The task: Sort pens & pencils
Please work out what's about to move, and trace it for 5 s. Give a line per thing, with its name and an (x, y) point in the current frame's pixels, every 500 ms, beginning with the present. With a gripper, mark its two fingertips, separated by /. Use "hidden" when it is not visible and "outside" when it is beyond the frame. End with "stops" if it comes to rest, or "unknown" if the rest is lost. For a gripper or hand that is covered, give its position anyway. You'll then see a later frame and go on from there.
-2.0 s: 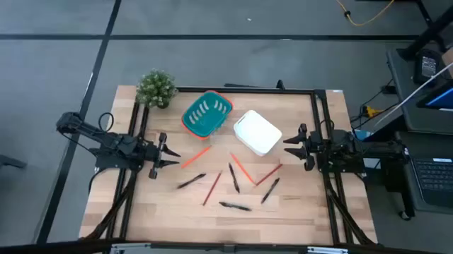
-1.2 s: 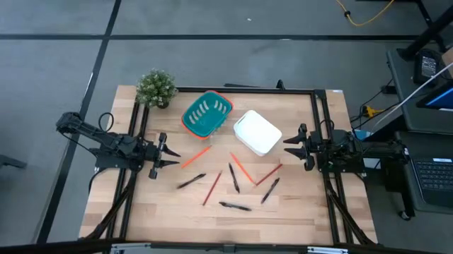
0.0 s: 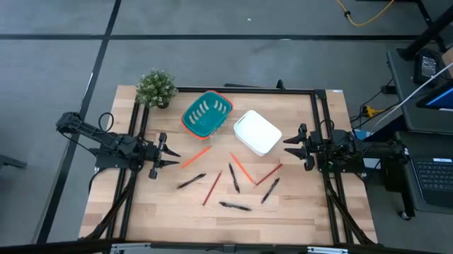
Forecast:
robot's left gripper: (181, 158)/(180, 163) (181, 158)/(180, 163) (181, 157)/(179, 162) (178, 149)/(177, 155) (173, 148)/(172, 153) (170, 154)/(170, 159) (169, 155)/(169, 160) (170, 154)/(171, 159) (171, 155)/(171, 160) (171, 155)/(172, 160) (173, 158)/(174, 163)
robot's right gripper: (284, 150)/(283, 142) (286, 149)/(284, 142) (287, 148)/(285, 142) (294, 147)/(291, 140) (282, 151)/(280, 144) (276, 177)/(279, 171) (269, 190)/(271, 183) (266, 195)/(266, 187) (269, 190)/(268, 183) (266, 190)/(265, 182) (264, 190)/(262, 183)

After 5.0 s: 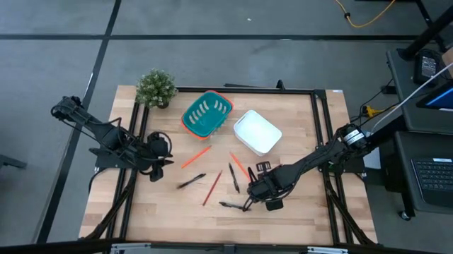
orange pencil: (242, 168) (242, 168) (242, 168) (242, 168) (242, 168) (242, 168) (242, 168) (242, 168) (242, 166) (239, 160) (237, 158)

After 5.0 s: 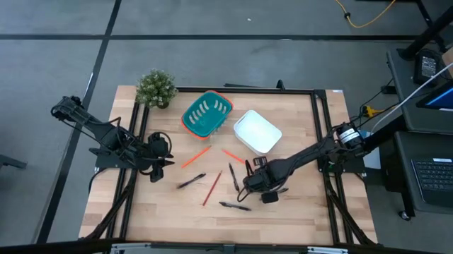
robot's right gripper: (261, 184)/(259, 178) (262, 176)/(260, 171) (260, 175)/(259, 170) (261, 176)/(260, 173) (258, 177)/(258, 176) (258, 181)/(258, 180) (255, 182)/(255, 182) (254, 183)/(254, 182) (249, 176)/(249, 176) (240, 163)/(240, 163) (228, 141)/(228, 140)

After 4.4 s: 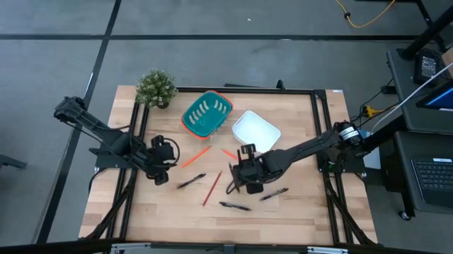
red pencil: hidden hidden hidden (216, 111) (210, 107) (207, 109) (207, 107) (207, 106) (212, 107) (213, 109) hidden
robot's left gripper: (176, 160)/(177, 166) (177, 159)/(177, 164) (179, 149)/(180, 155) (179, 128)/(182, 133) (182, 115)/(184, 120) (170, 106)/(173, 110) stops
robot's right gripper: (242, 166)/(242, 166) (231, 146)/(231, 145) (219, 126)/(219, 126) (208, 112)/(208, 111) (202, 108)/(202, 107) (198, 109)/(198, 108) (197, 106)/(197, 105) (200, 107)/(200, 106) (203, 107)/(203, 107) (207, 111)/(207, 110) (203, 106)/(203, 106)

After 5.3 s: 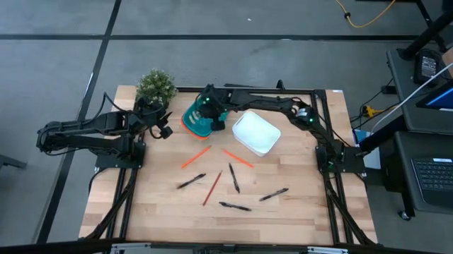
robot's right gripper: (205, 113)/(205, 112) (206, 111)/(206, 110) (206, 112)/(206, 111) (206, 114)/(205, 112) (206, 115)/(205, 111) (205, 131)/(204, 126) (221, 162)/(220, 158) (226, 154)/(226, 150) (229, 157)/(230, 154) stops

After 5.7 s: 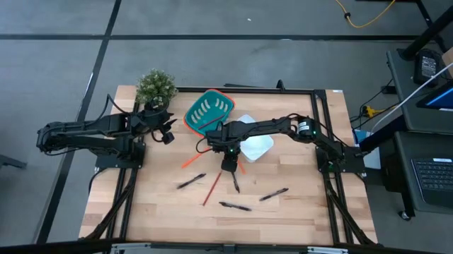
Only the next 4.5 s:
robot's right gripper: (231, 161)/(232, 157) (232, 154)/(233, 151) (229, 161)/(229, 157) (236, 165)/(237, 161) (240, 164)/(241, 160) (240, 165)/(240, 164) (242, 164)/(242, 163) (236, 164)/(236, 163) (237, 163)/(238, 162) (243, 160)/(244, 159)

